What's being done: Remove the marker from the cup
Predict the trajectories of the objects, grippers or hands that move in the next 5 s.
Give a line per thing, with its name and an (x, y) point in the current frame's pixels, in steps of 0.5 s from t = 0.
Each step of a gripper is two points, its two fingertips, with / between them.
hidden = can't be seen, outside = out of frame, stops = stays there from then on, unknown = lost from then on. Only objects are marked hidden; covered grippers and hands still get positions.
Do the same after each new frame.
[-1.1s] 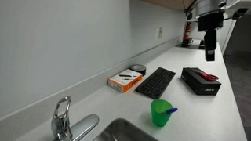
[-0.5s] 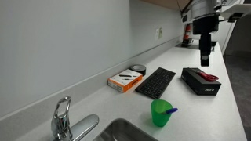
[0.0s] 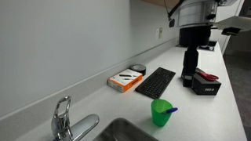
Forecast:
blue-capped marker: (166, 112) (166, 112) (166, 112) (166, 112) (166, 112) (165, 112) (162, 110) (161, 97) (168, 87) (176, 100) (179, 109)
green plastic cup: (161, 112) (161, 112) (161, 112) (161, 112) (161, 112) (160, 112) (157, 112) (156, 111) stops
black robot gripper: (187, 87)/(189, 79) (189, 90)/(191, 82) (188, 100)/(190, 90) (185, 119)/(187, 105) (181, 126)/(184, 111) (175, 125)/(179, 111) (172, 116)/(174, 109) (172, 100)/(173, 96) (181, 89)/(182, 86) (188, 104)/(189, 100) (187, 114)/(188, 108)

